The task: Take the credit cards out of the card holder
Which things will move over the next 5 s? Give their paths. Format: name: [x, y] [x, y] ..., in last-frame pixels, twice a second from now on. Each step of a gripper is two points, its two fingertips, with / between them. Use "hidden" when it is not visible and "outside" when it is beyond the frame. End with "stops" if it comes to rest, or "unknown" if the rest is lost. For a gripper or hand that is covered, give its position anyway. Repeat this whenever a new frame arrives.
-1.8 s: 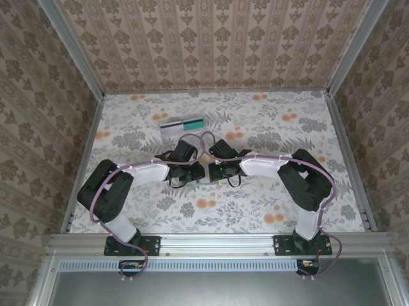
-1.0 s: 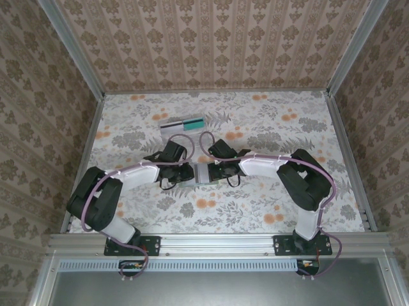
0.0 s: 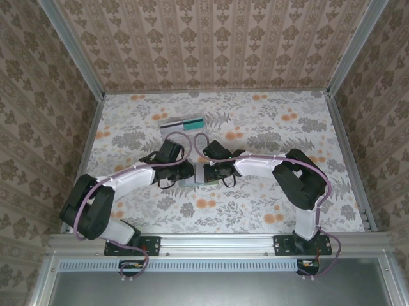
white card with black stripe: [199, 173] [199, 173] [199, 173] [198, 173] [195, 173] [191, 173] [183, 174] [173, 162] hidden hidden hidden
robot's left gripper: [188, 173]/[192, 172] [193, 176]/[196, 175] [195, 175]/[197, 174] [196, 175]/[196, 175] [192, 175]/[192, 175] [185, 174]/[185, 174] [179, 175]/[179, 175] [172, 163]/[172, 163] [165, 141]/[165, 141] [168, 135]/[168, 135] [172, 131]/[172, 131]
robot's right gripper: [209, 175]/[209, 175] [209, 175]/[209, 175] [209, 175]/[209, 175] [209, 175]/[209, 175] [210, 174]/[210, 174] [210, 174]/[210, 174] [213, 174]/[214, 174] [212, 162]/[223, 158] [229, 163]/[250, 158] [233, 162]/[254, 157] [234, 163]/[255, 158]

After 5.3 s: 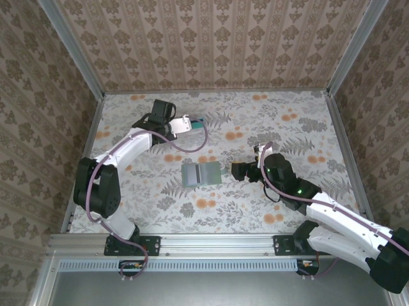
robot's left gripper: [169, 127]/[169, 127] [169, 127]/[169, 128] [171, 131]/[171, 131] [171, 129]/[171, 129] [169, 126]/[170, 129] [165, 120]/[166, 123] [155, 104]/[166, 113] [157, 154]/[170, 153] [176, 175]/[183, 172] [184, 178]/[190, 175] [187, 177]/[193, 174]
robot's right gripper: [234, 163]/[255, 158] [235, 162]/[256, 158] [235, 162]/[256, 158] [235, 162]/[256, 158] [235, 163]/[256, 159] [235, 163]/[256, 159] [234, 166]/[252, 162] [215, 168]/[222, 166] [210, 174]/[214, 173] stops

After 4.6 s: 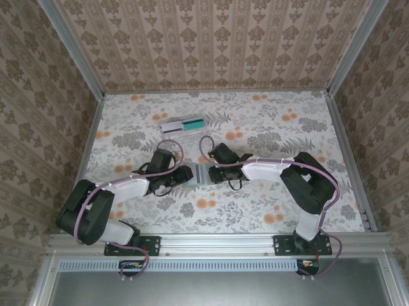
green card holder: [201, 174] [202, 174] [204, 173] [204, 173] [204, 173] [204, 173] [204, 173] [208, 173] stops
robot's left gripper: [185, 178]/[191, 175] [188, 177]/[194, 174] [188, 176]/[195, 174] [189, 175]/[196, 173] [189, 177]/[196, 174] [196, 174]/[203, 172] [201, 172]/[208, 170] [204, 169]/[211, 168] [205, 170]/[209, 169] stops
robot's right gripper: [212, 175]/[216, 174] [212, 175]/[216, 174] [217, 170]/[222, 169] [220, 172]/[225, 171] [220, 172]/[225, 171] [219, 172]/[224, 172] [219, 173]/[224, 172] [227, 168]/[233, 168] [224, 166]/[226, 166] [223, 170]/[224, 170] [220, 172]/[221, 172]

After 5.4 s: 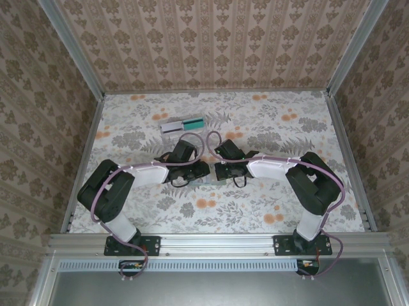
white patterned card: [213, 173] [212, 173] [210, 173] [208, 173] [203, 172] [195, 170] [183, 162] hidden hidden hidden hidden
robot's left gripper: [204, 173]/[208, 172] [203, 175]/[207, 173] [204, 175]/[207, 174] [204, 174]/[205, 174] [198, 174]/[199, 174] [192, 171]/[192, 171] [182, 164]/[182, 164] [165, 135]/[165, 135] [169, 133]/[169, 133] stops
robot's right gripper: [219, 172]/[220, 172] [219, 173]/[219, 173] [217, 173]/[217, 173] [217, 173]/[217, 173] [217, 173]/[217, 173] [217, 173]/[217, 173] [216, 170]/[218, 170] [220, 164]/[231, 161] [221, 163]/[241, 159] stops

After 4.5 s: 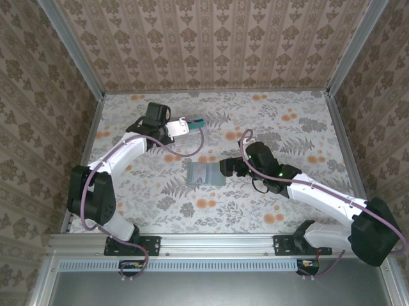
robot's left gripper: [168, 130]/[168, 130] [171, 131]/[171, 132] [170, 130]/[170, 130] [170, 128]/[170, 129] [169, 129]/[169, 129] [169, 128]/[169, 128] [168, 123]/[169, 128] [164, 120]/[166, 125] [160, 111]/[167, 124] [139, 114]/[163, 120] [152, 162]/[168, 157]
robot's right gripper: [223, 162]/[243, 159] [223, 163]/[243, 159] [223, 162]/[244, 159] [223, 162]/[244, 159] [223, 163]/[244, 159] [223, 163]/[243, 160] [223, 163]/[243, 160] [222, 163]/[243, 160] [222, 164]/[242, 160] [216, 173]/[225, 171] [220, 179]/[227, 177]

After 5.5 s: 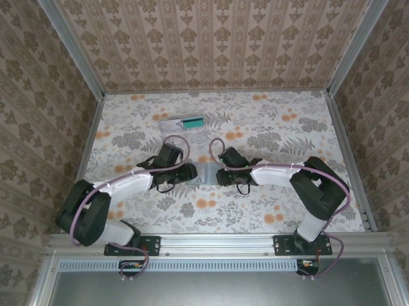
robot's left gripper: [185, 176]/[194, 173] [188, 175]/[198, 172] [192, 175]/[201, 172] [193, 175]/[204, 172] [188, 172]/[201, 169] [190, 175]/[202, 173] [196, 174]/[208, 171] [203, 173]/[215, 171] [207, 168]/[219, 166] [199, 170]/[204, 168] [199, 172]/[204, 170]
robot's right gripper: [220, 178]/[226, 177] [220, 178]/[226, 177] [220, 178]/[226, 177] [220, 178]/[226, 176] [220, 178]/[226, 176] [220, 178]/[226, 176] [220, 177]/[226, 176] [222, 176]/[227, 175] [232, 170]/[239, 169] [220, 166]/[220, 166] [219, 170]/[219, 170]

